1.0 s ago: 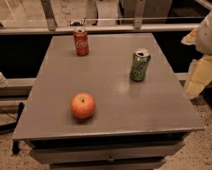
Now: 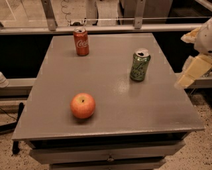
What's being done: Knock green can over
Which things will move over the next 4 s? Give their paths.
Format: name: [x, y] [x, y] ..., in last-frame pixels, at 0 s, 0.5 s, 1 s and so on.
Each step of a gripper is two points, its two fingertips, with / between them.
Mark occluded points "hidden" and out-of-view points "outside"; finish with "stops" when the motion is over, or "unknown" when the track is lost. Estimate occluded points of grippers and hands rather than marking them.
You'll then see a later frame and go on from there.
green soda can: [140, 65] [140, 65] [140, 65] [140, 65] [140, 65] [125, 71] [110, 76] [103, 78] [103, 78]
robot gripper: [177, 86]/[182, 39] [167, 81]/[177, 42] [156, 80]/[170, 49] [146, 79]/[160, 54] [135, 78]/[148, 55] [122, 72]/[134, 48] [110, 66]/[120, 41] [113, 68]/[124, 42] [123, 73]/[134, 44]

